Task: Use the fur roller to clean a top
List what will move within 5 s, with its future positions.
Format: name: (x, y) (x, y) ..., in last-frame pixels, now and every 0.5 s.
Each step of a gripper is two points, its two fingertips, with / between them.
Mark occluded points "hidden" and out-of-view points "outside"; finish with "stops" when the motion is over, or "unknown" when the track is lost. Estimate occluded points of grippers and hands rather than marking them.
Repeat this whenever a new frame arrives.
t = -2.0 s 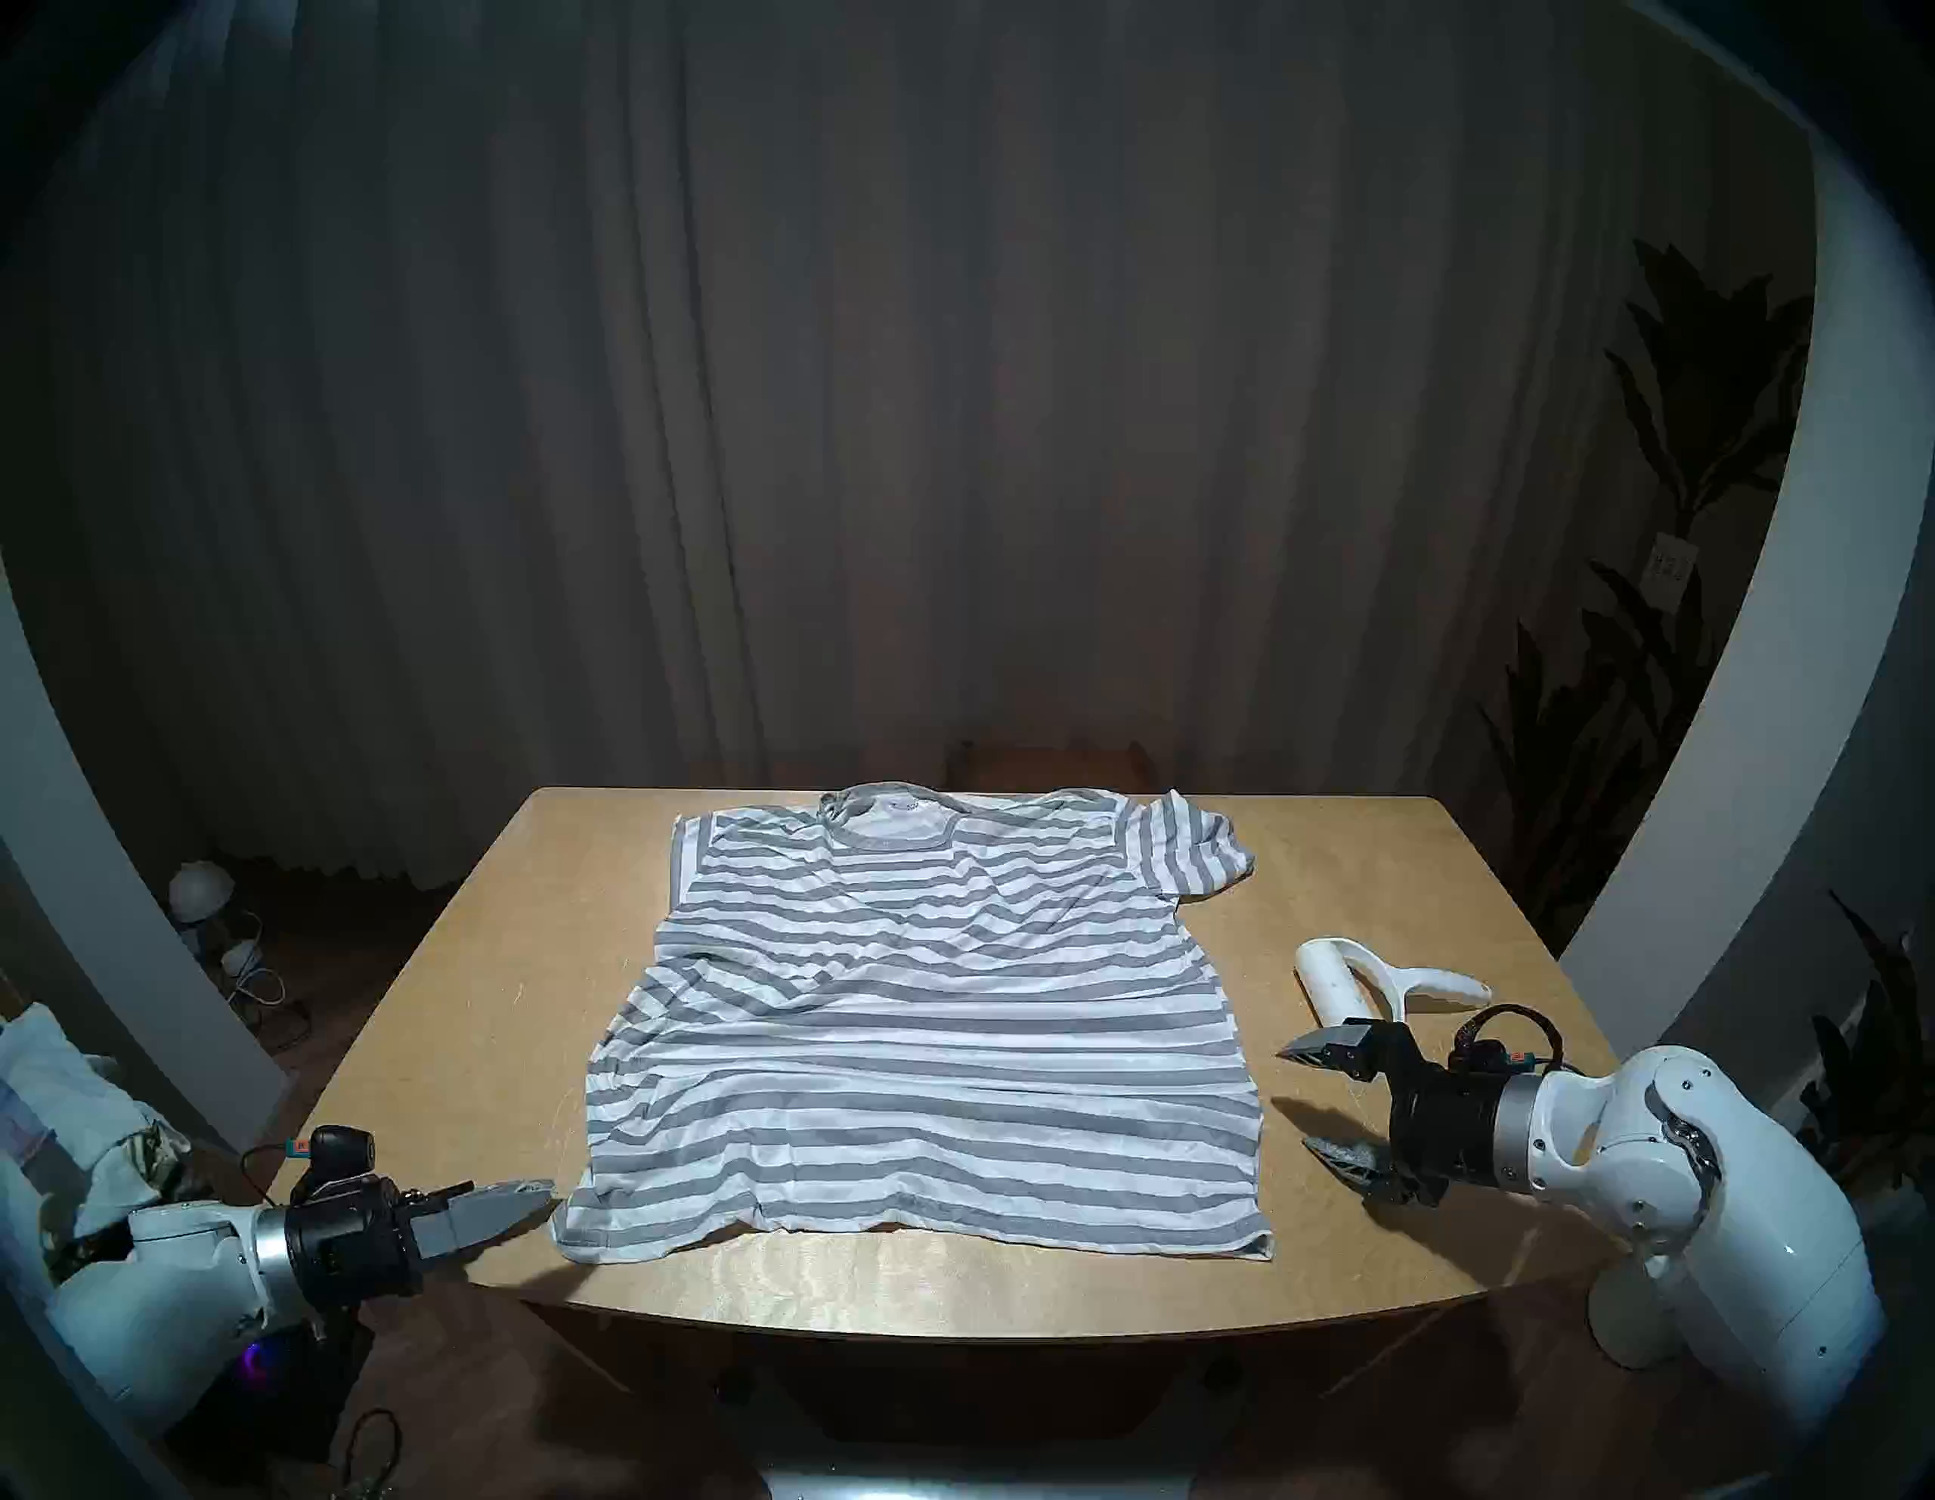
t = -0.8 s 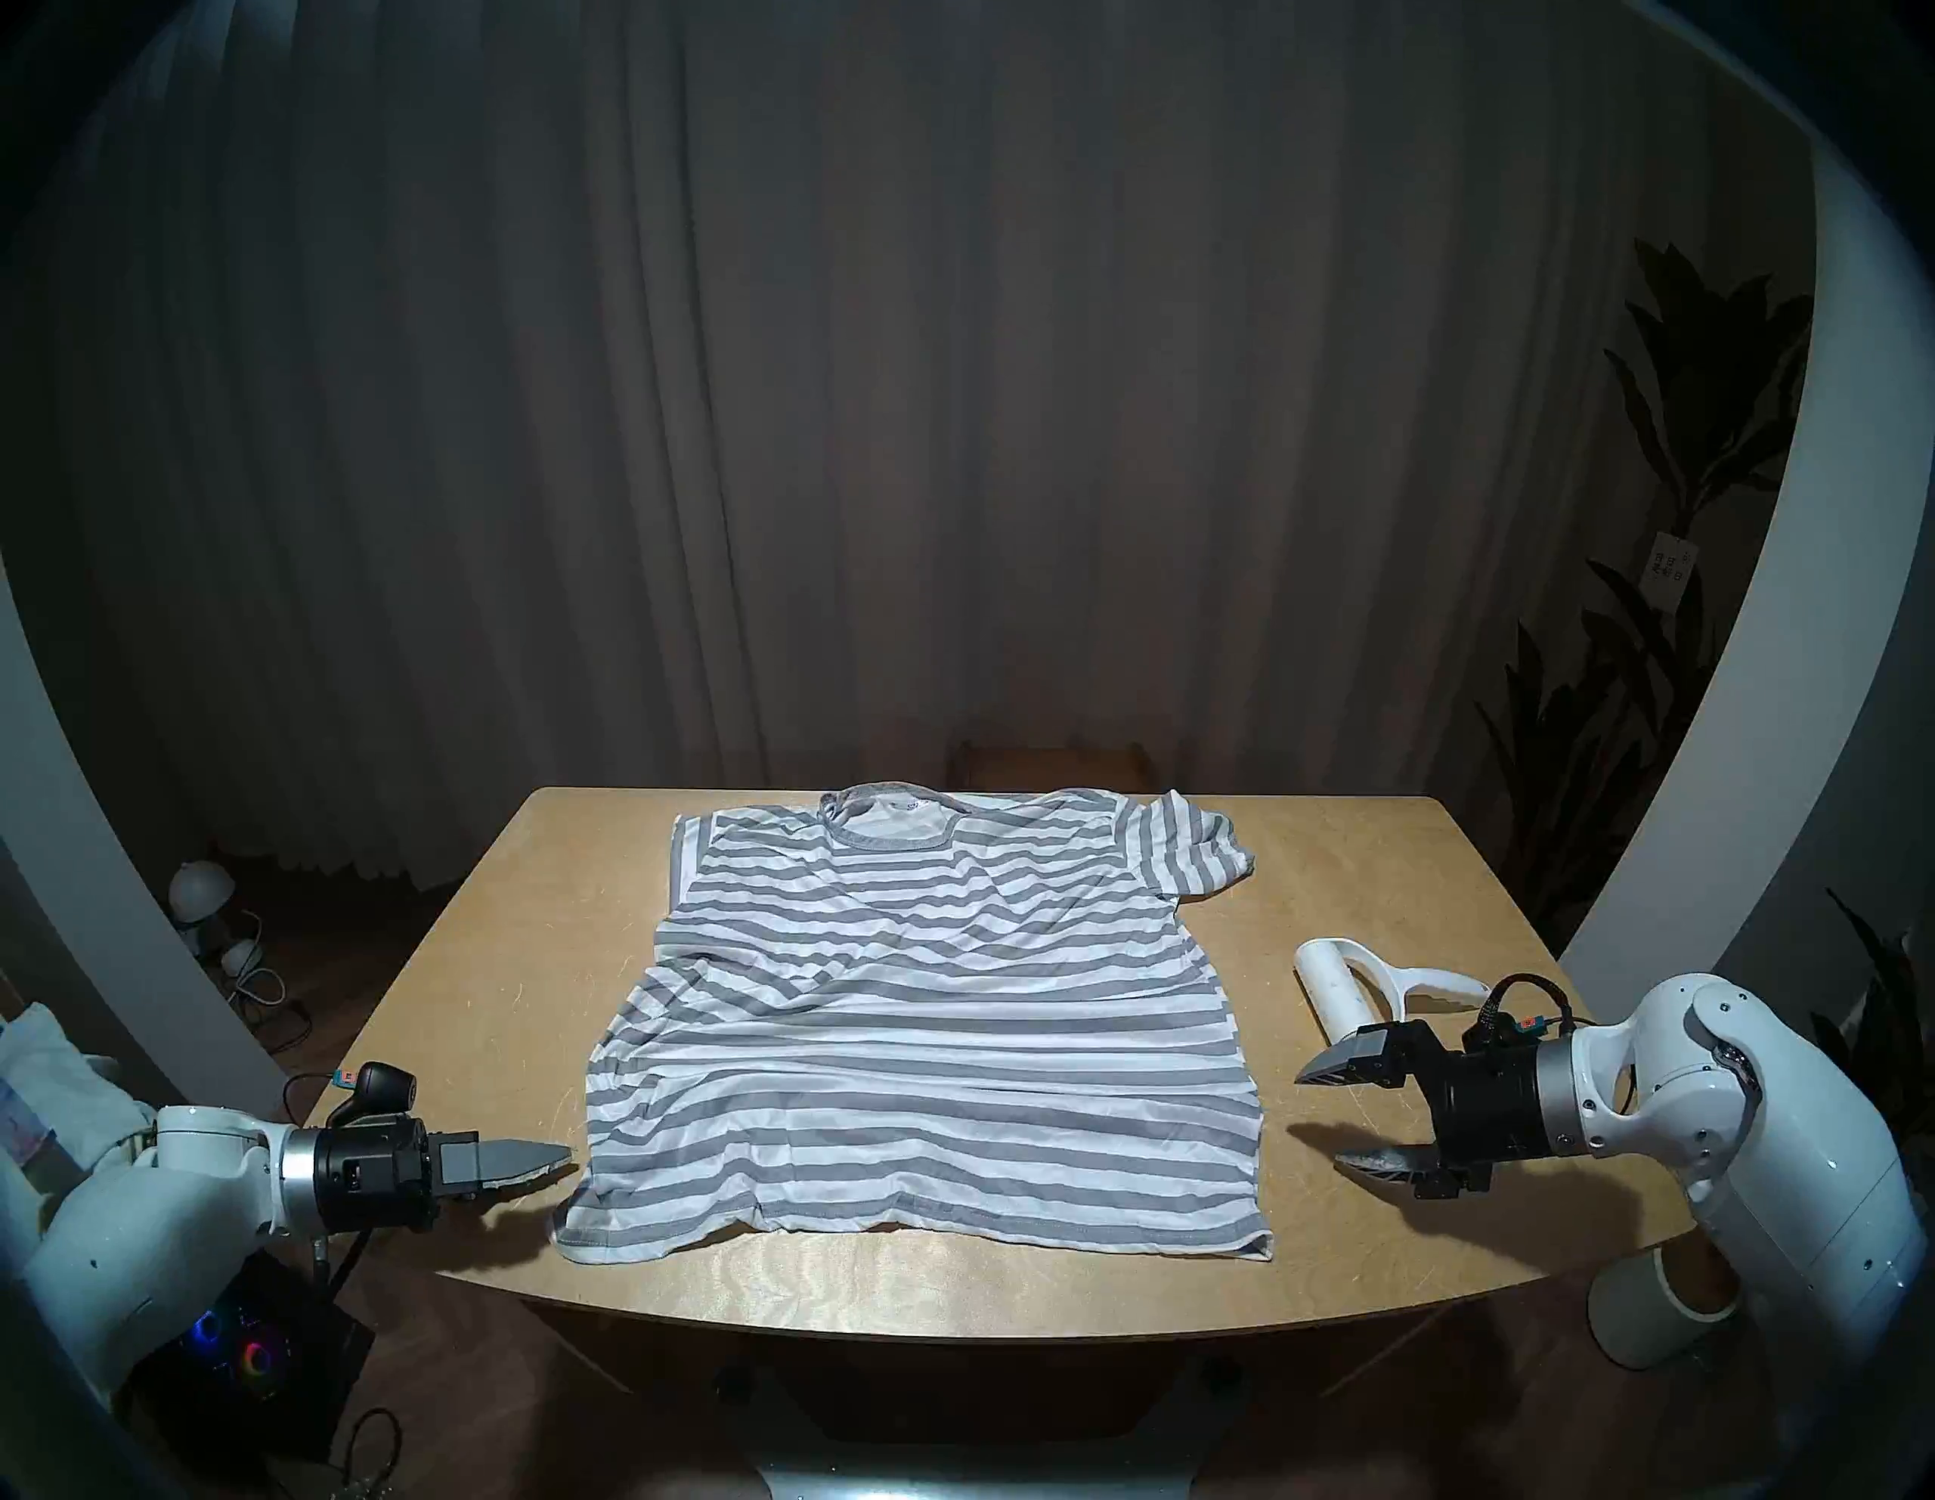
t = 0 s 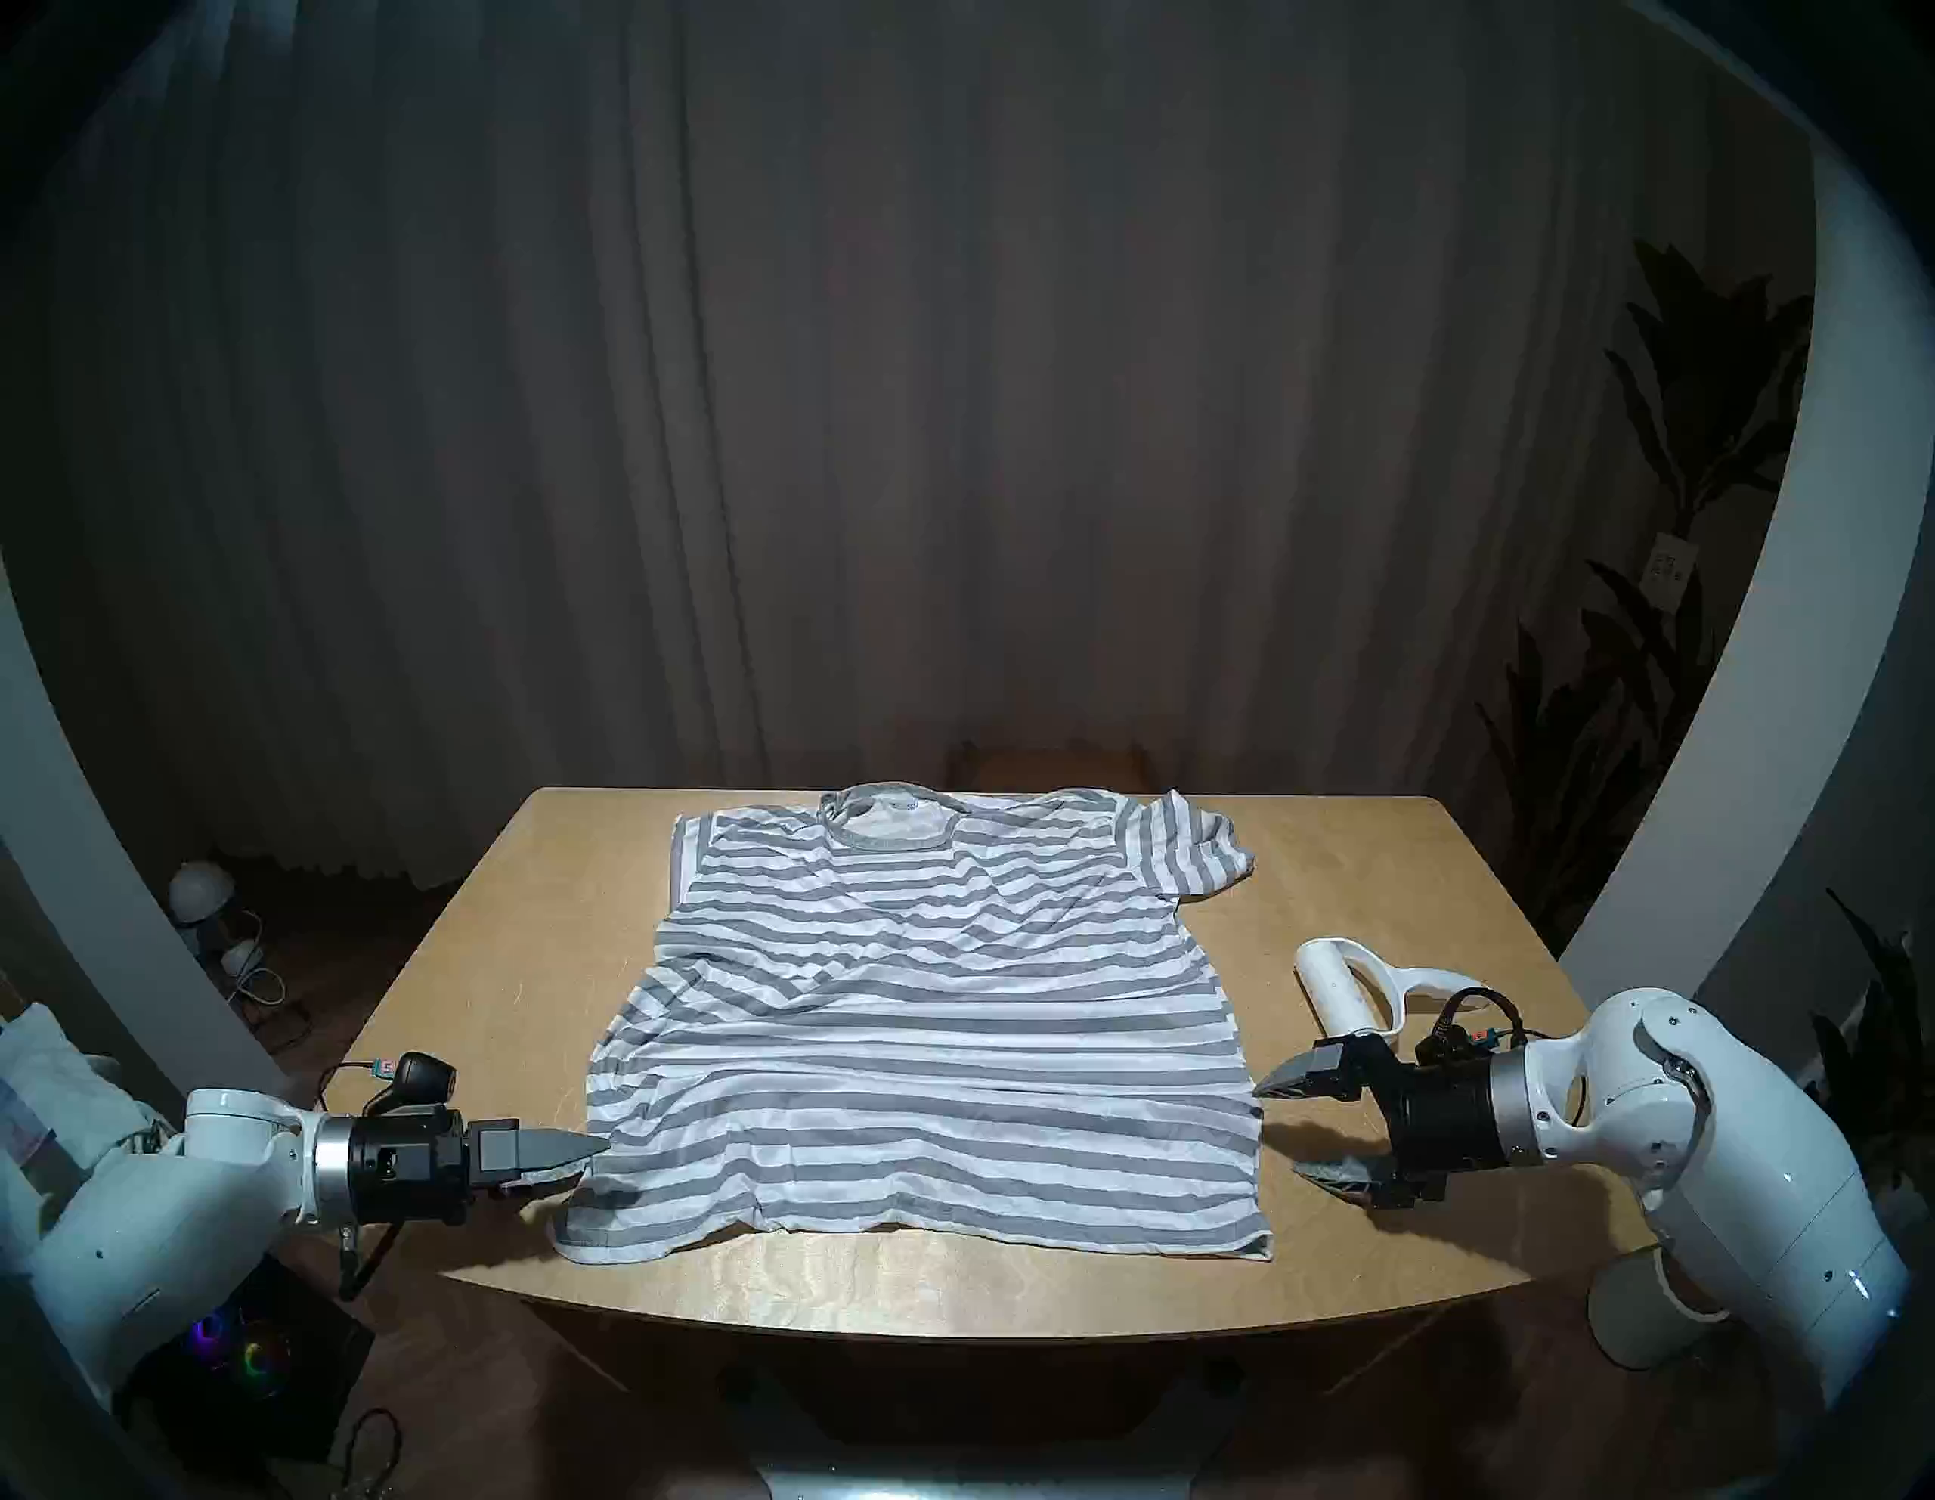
robot's left gripper: (609, 1161)/(610, 1147) (619, 1168)/(621, 1157) (616, 1172)/(615, 1164) (615, 1171)/(613, 1161) (615, 1165)/(614, 1160) (621, 1178)/(624, 1174) (626, 1185)/(627, 1184) (626, 1189)/(626, 1189) (604, 1212)/(604, 1212) (584, 1236)/(584, 1236) (580, 1241)/(580, 1241)
robot's right gripper: (1290, 1164)/(1250, 1094) (1264, 1151)/(1229, 1092) (1246, 1138)/(1232, 1116) (1240, 1143)/(1233, 1132) (1237, 1149)/(1231, 1140) (1236, 1138)/(1235, 1136) (1238, 1157)/(1236, 1155) (1256, 1171)/(1255, 1168) (1270, 1168)/(1268, 1165) (1285, 1173)/(1284, 1171) (1296, 1201)/(1294, 1199)

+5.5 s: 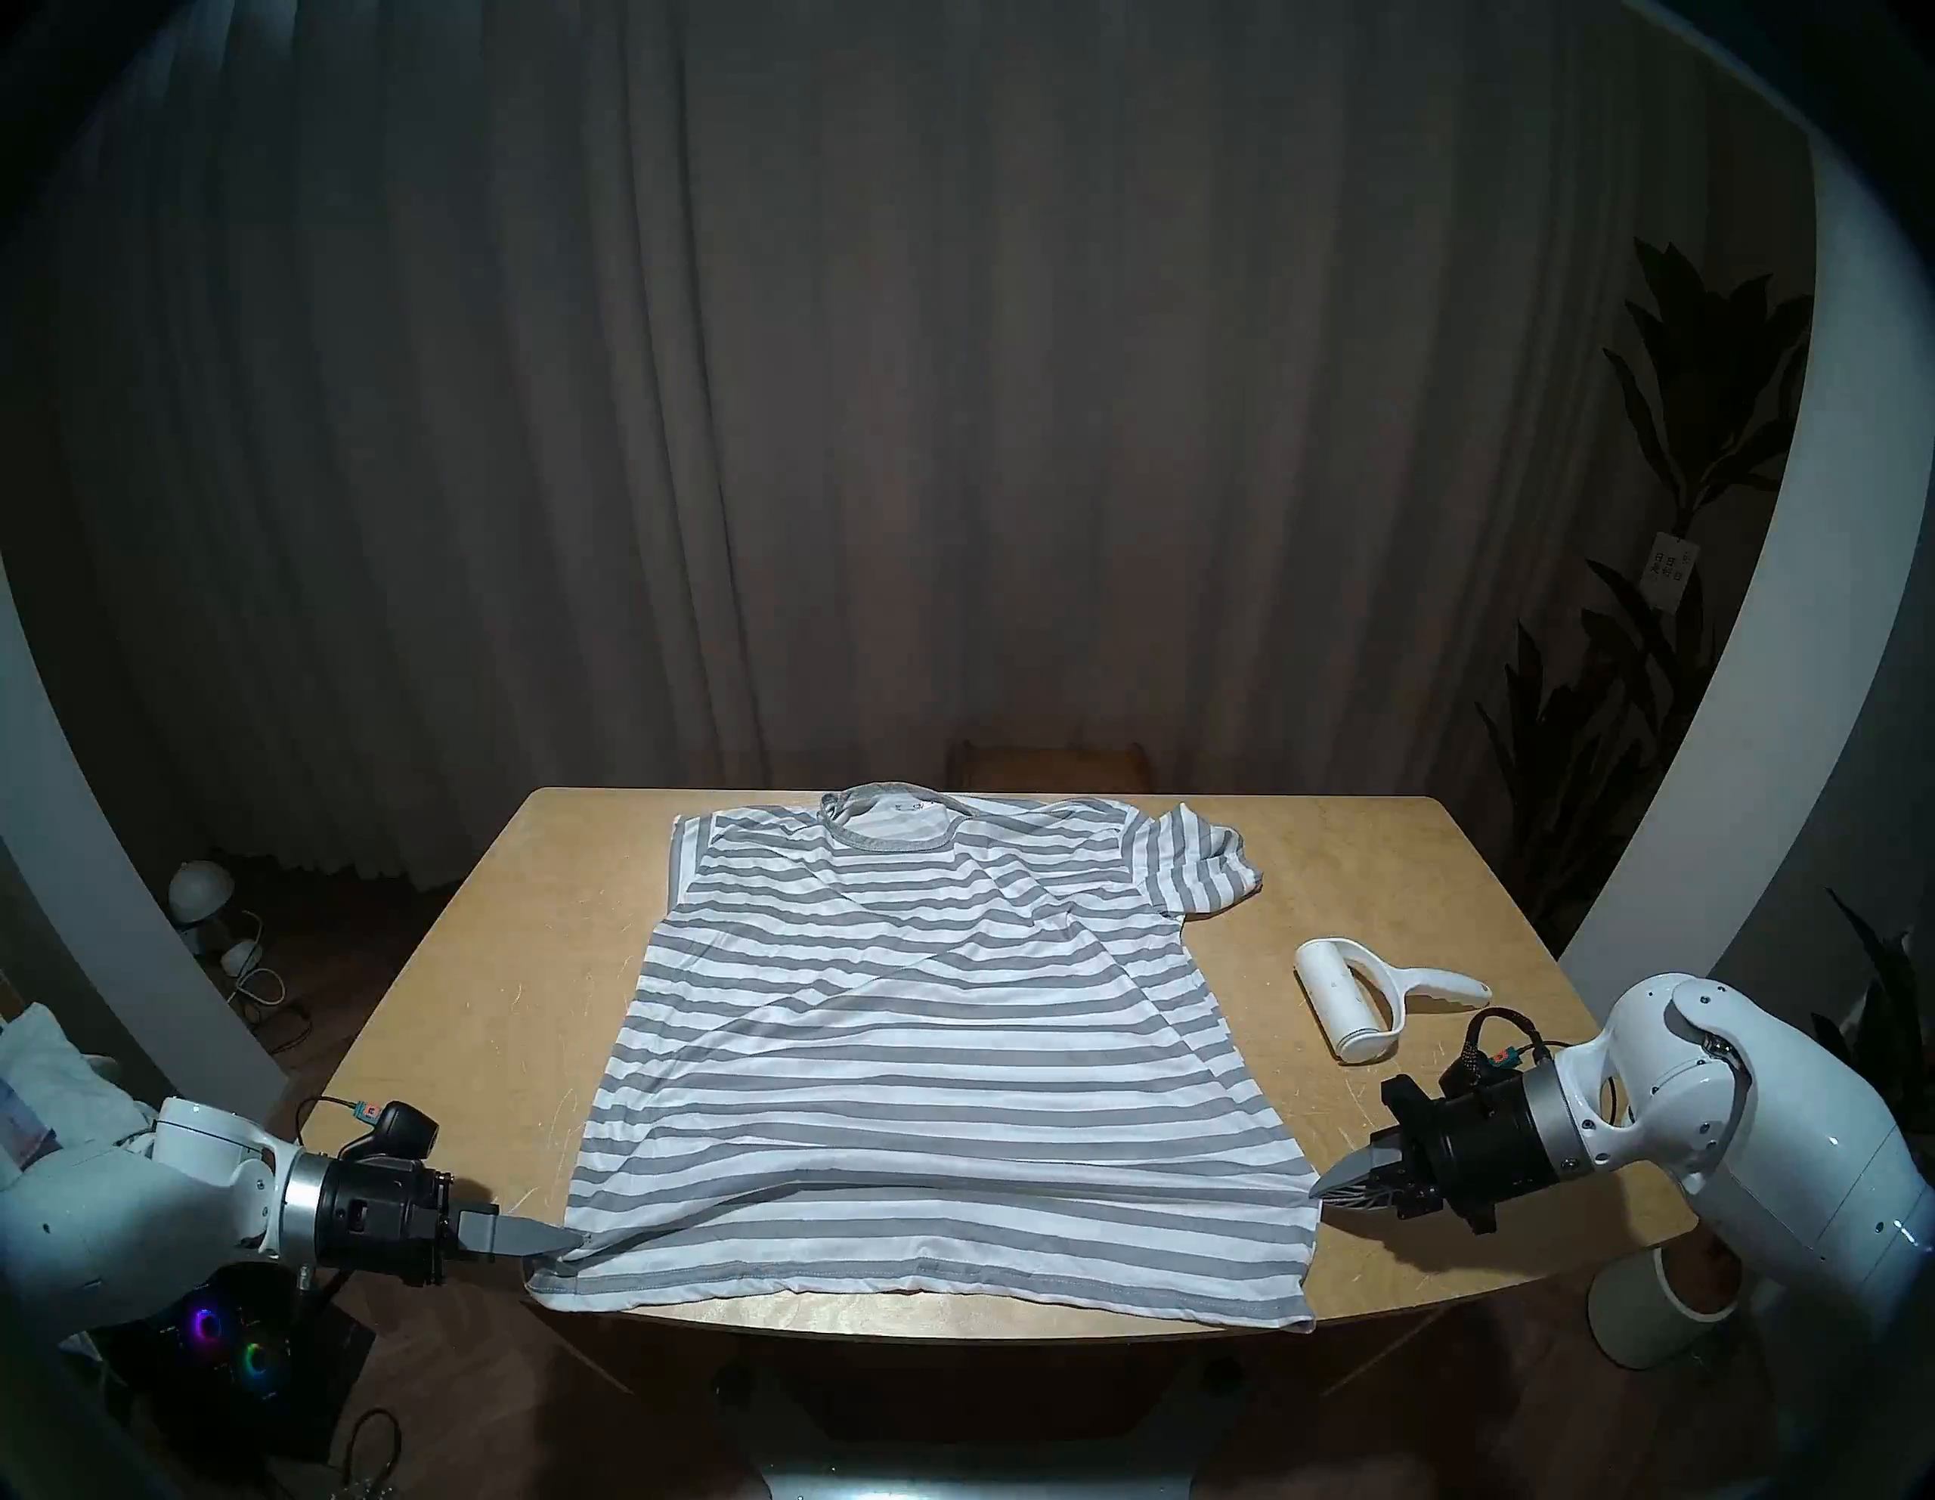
robot's left gripper: (577, 1247)/(577, 1246) (574, 1259)/(574, 1259) (573, 1269)/(573, 1269) (573, 1270)/(573, 1270) (573, 1270)/(573, 1270) (571, 1272)/(573, 1267) (522, 1307)/(518, 1288) (409, 1261)/(402, 1236) (385, 977)/(372, 972) (397, 835)/(396, 844) (429, 841)/(443, 852)
robot's right gripper: (1312, 1196)/(1310, 1193) (1322, 1194)/(1320, 1192) (1330, 1206)/(1329, 1204) (1337, 1211)/(1335, 1209) (1343, 1217)/(1340, 1215) (1363, 1233)/(1306, 1175) (1419, 1214)/(1358, 1153) (1418, 1134)/(1361, 1068) (1394, 1009)/(1346, 938) (1374, 956)/(1329, 884) (1376, 940)/(1332, 870)

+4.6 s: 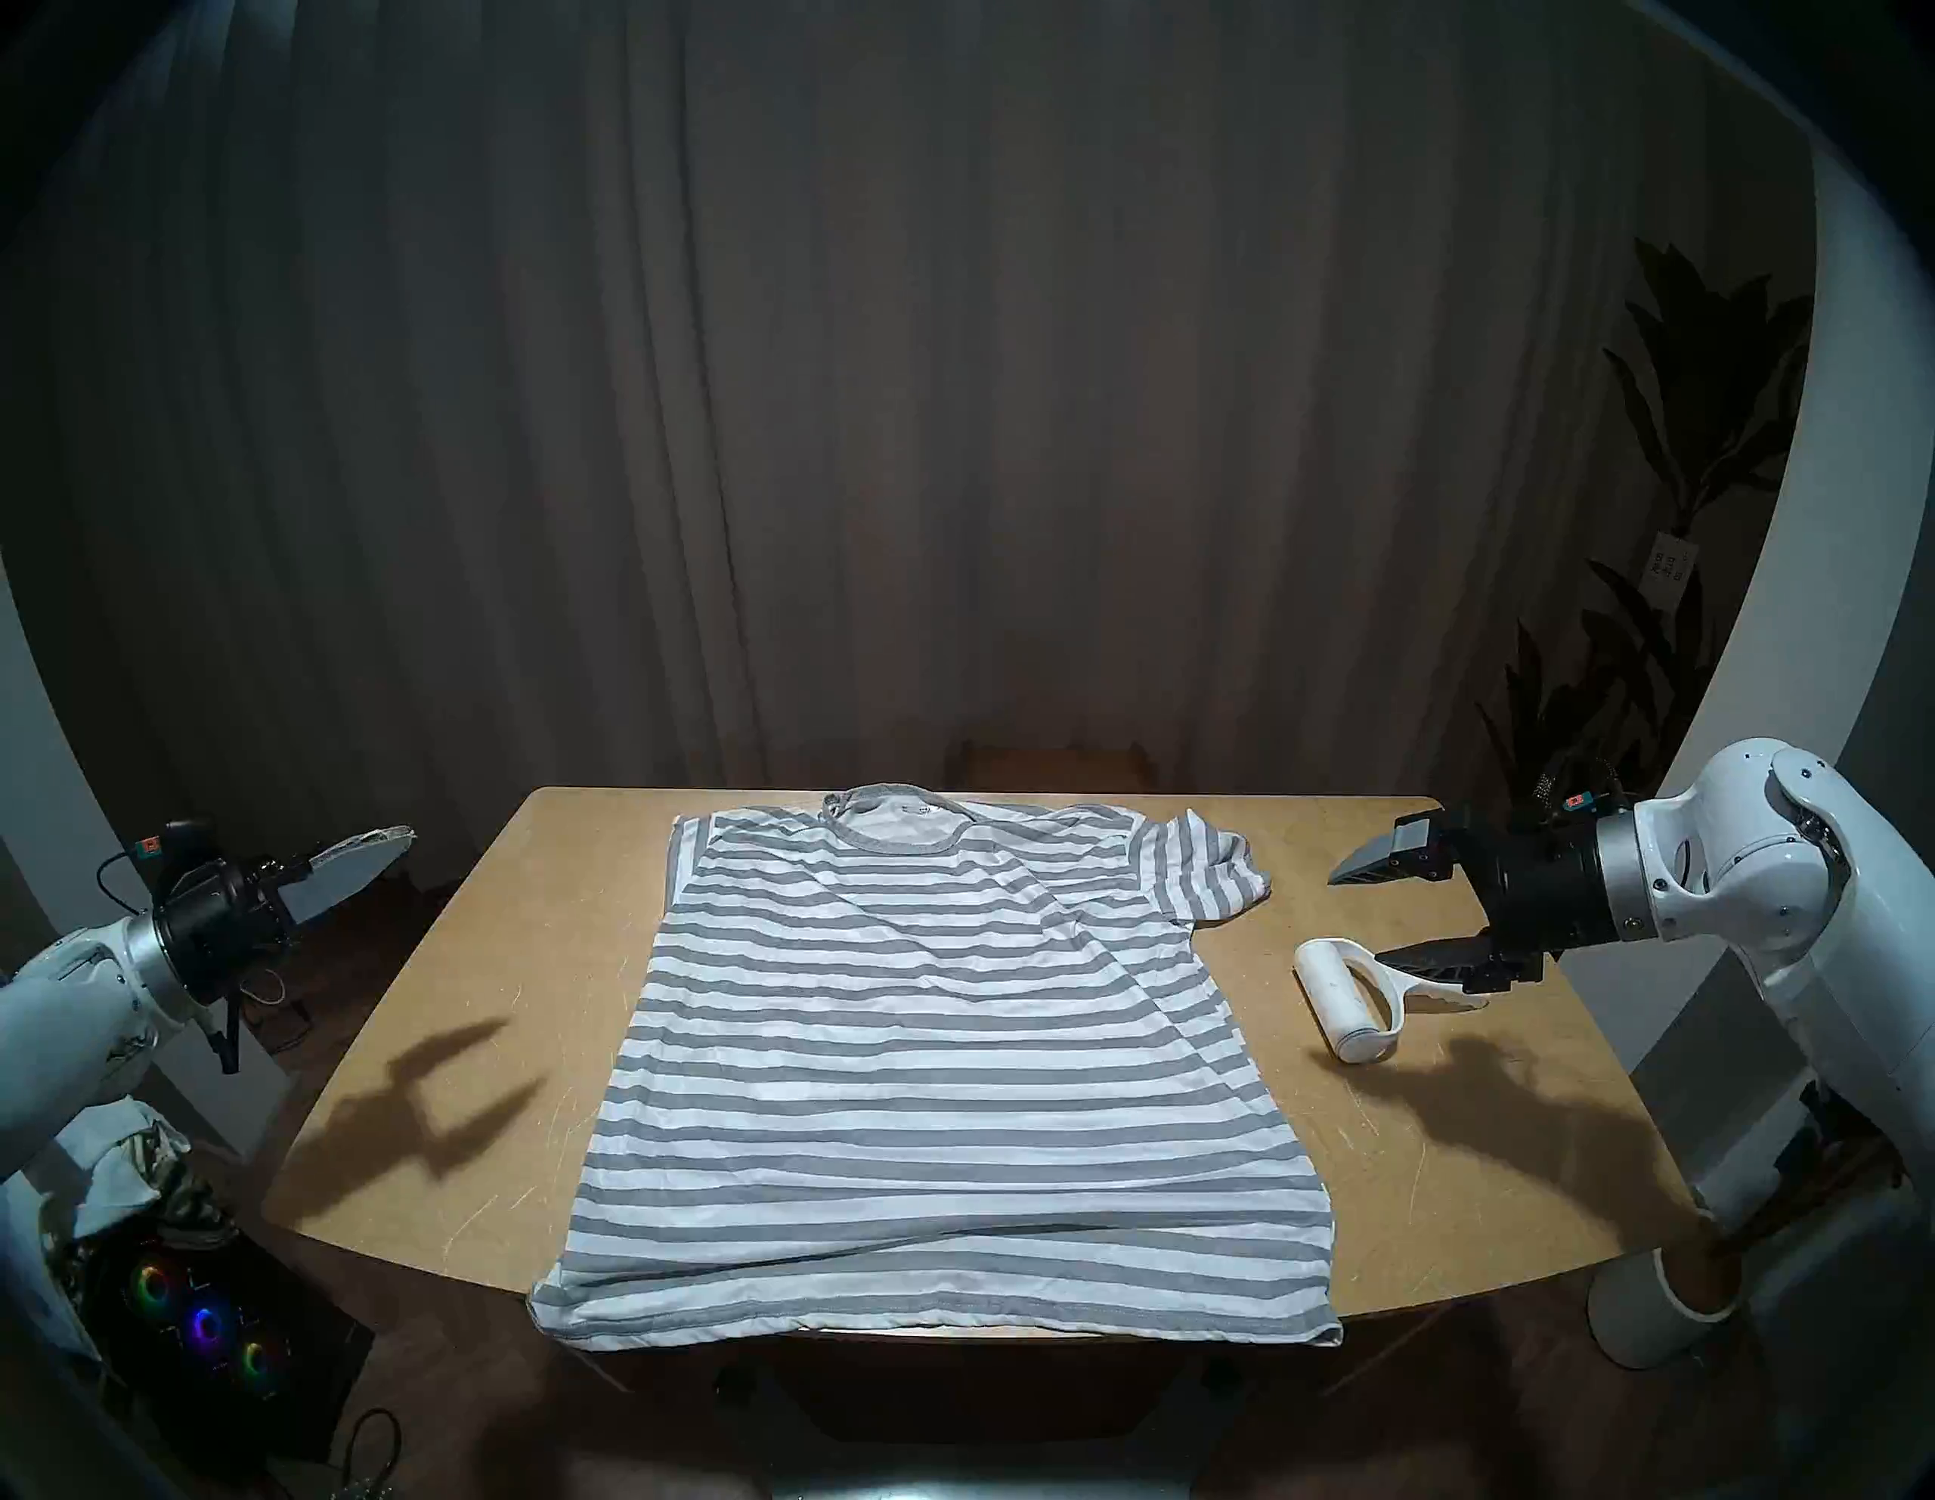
robot's left gripper: (403, 833)/(406, 843) (433, 842)/(448, 854) (450, 840)/(475, 850) (461, 823)/(494, 832) (472, 813)/(512, 820) (484, 813)/(531, 818) (497, 814)/(548, 818) stops
robot's right gripper: (1372, 954)/(1327, 883) (1378, 933)/(1335, 862) (1380, 887)/(1342, 814) (1364, 862)/(1331, 789) (1337, 864)/(1306, 792) (1328, 840)/(1298, 770) (1343, 790)/(1312, 722) (1363, 792)/(1327, 729) (1364, 803)/(1322, 746) (1355, 813)/(1307, 764) (1391, 784)/(1333, 745)

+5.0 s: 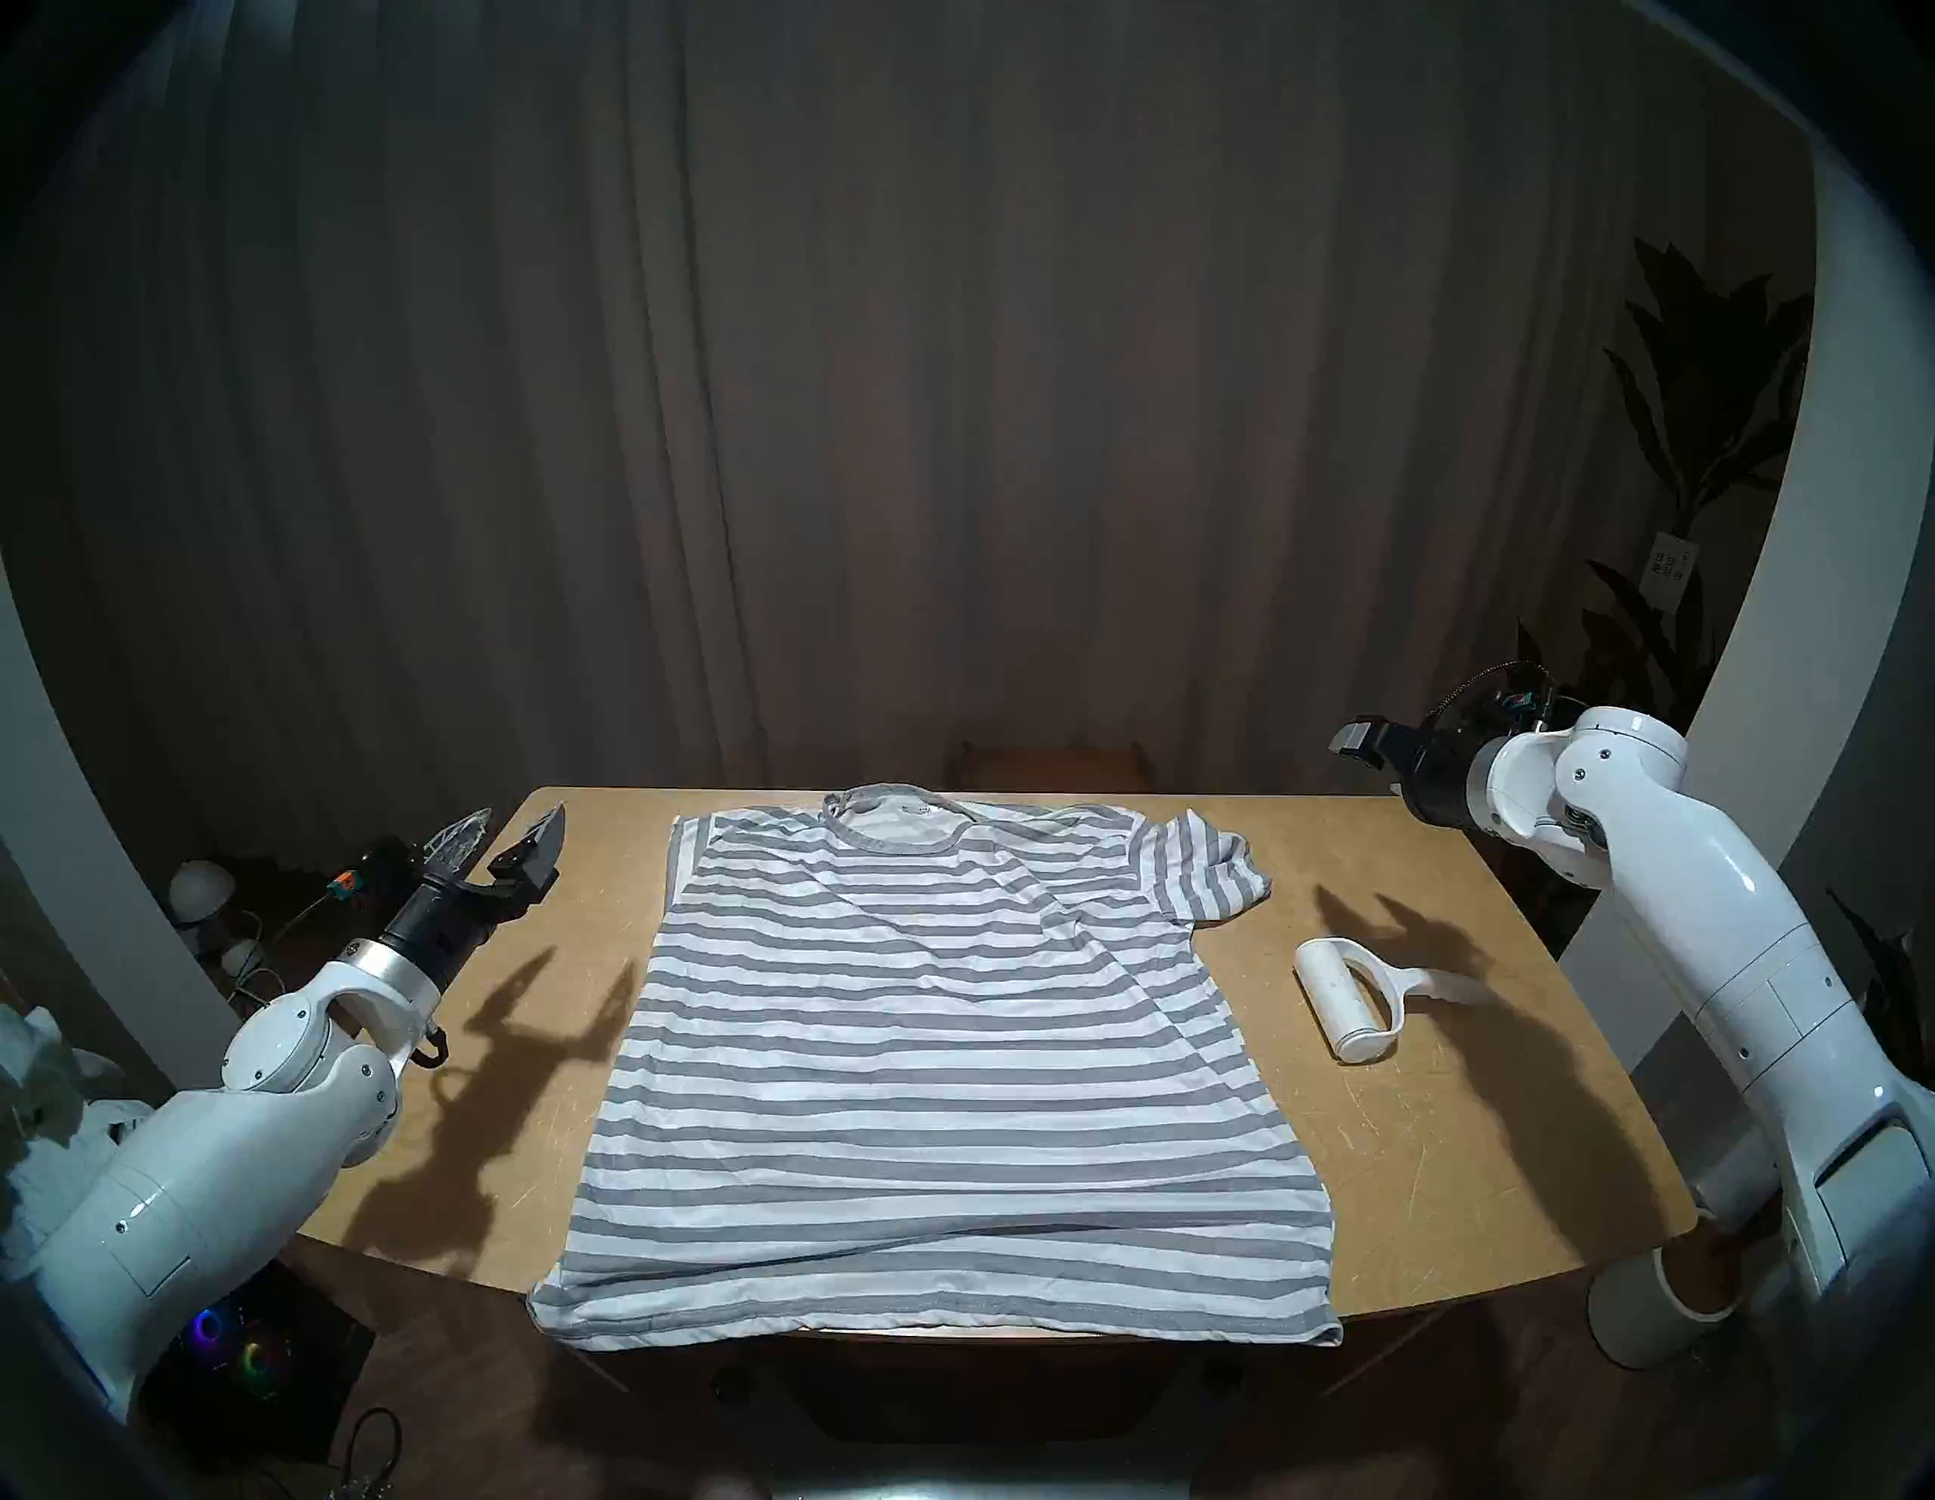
robot's right gripper: (1391, 784)/(1333, 745) (1410, 785)/(1344, 759) (1405, 778)/(1334, 765) (1418, 732)/(1344, 728) (1413, 691)/(1338, 692) (1397, 689)/(1324, 692) (1370, 691)/(1299, 698) (1347, 699)/(1278, 712) (1337, 685)/(1270, 705) (1326, 682)/(1260, 711) (1333, 667)/(1269, 700)

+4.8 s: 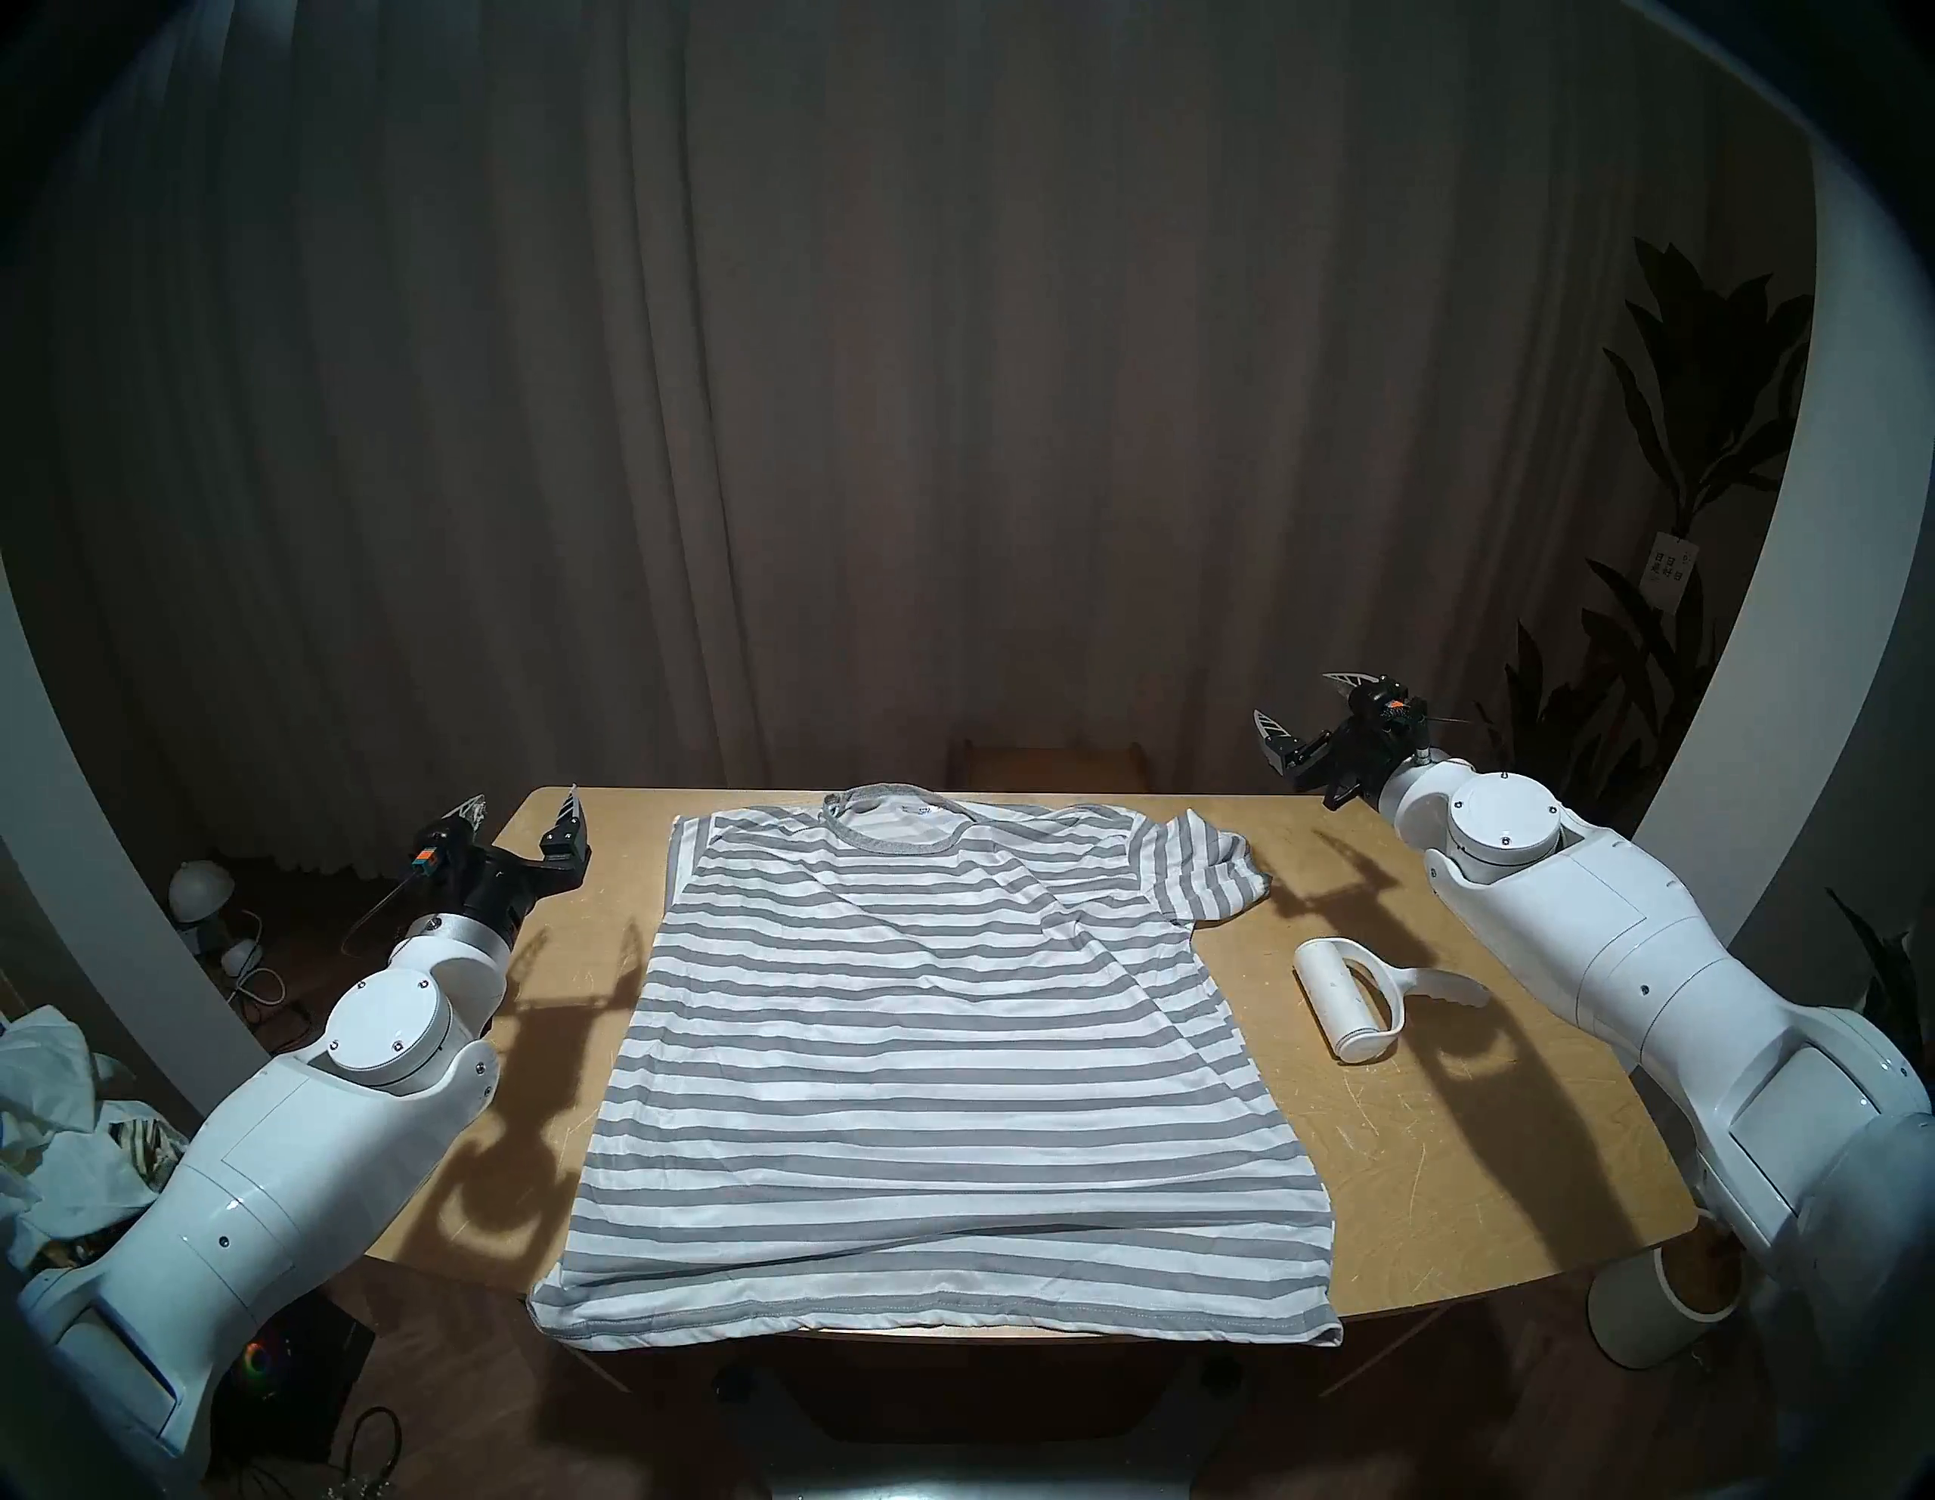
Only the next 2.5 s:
robot's right gripper: (1323, 676)/(1258, 710) (1346, 662)/(1280, 691) (1325, 672)/(1260, 697) (1304, 673)/(1245, 704) (1291, 671)/(1235, 706) (1285, 667)/(1230, 704)

